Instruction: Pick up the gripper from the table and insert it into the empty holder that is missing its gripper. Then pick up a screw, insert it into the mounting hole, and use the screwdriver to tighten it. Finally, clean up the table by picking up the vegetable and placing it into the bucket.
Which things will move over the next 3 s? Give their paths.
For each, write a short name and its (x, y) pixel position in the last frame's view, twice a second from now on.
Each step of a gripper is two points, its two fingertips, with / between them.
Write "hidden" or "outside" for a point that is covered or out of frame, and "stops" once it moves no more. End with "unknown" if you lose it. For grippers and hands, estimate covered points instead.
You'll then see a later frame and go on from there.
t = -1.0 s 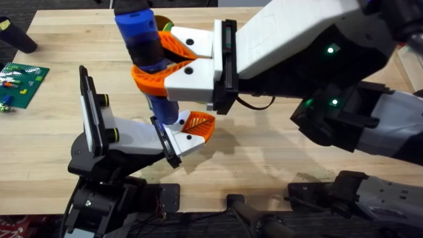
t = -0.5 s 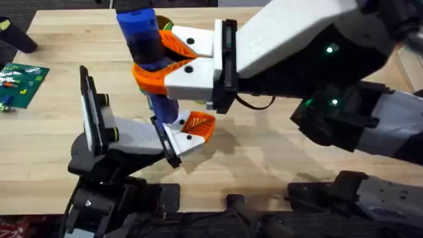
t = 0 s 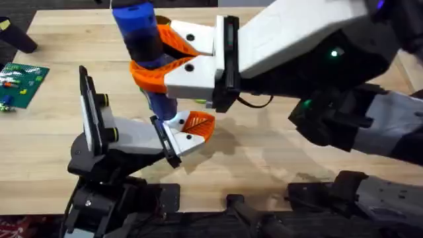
blue electric screwdriver: (147, 56) (159, 53) (162, 52) (163, 54) (163, 55) stops
right gripper: (130, 65)/(136, 35) (143, 63)/(148, 34) (146, 62)/(151, 33) (146, 63)/(151, 34) (147, 65)/(151, 35) stops

